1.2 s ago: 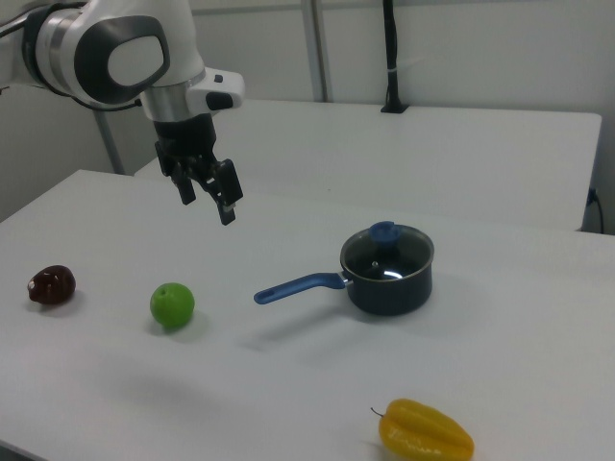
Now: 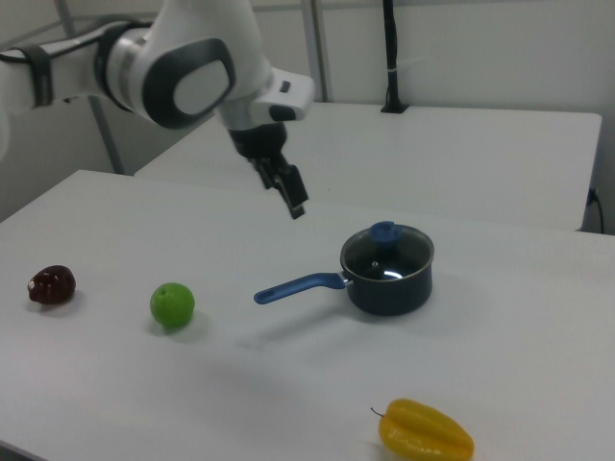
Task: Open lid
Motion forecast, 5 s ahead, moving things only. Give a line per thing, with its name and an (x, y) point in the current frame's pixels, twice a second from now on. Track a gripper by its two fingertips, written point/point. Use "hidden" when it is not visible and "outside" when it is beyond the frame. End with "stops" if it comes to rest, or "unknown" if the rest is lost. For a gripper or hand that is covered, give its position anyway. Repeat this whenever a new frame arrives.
glass lid with blue knob: (387, 252) (387, 252) (387, 252) (387, 252) (387, 252) (389, 251) (396, 248) (403, 246) (426, 273) (457, 317) (489, 361)
gripper: (300, 214)/(275, 188) (370, 231)/(352, 201) (407, 231)/(388, 200) (406, 232)/(385, 203) (396, 241)/(372, 216) (397, 247)/(376, 228) (397, 246)/(378, 230) (407, 234)/(387, 217) (464, 269)/(440, 248) (507, 338)/(480, 312) (510, 366)/(483, 341)

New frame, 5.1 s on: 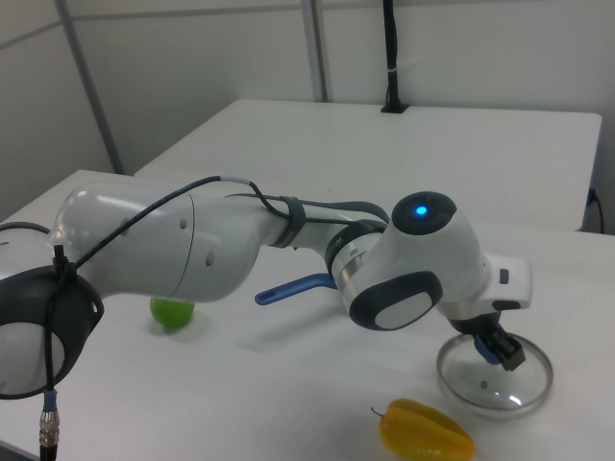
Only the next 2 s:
gripper: (511, 365)/(484, 340) (513, 366)/(485, 341) (521, 361)/(480, 326) (443, 265)/(405, 235) (280, 213)/(247, 192)

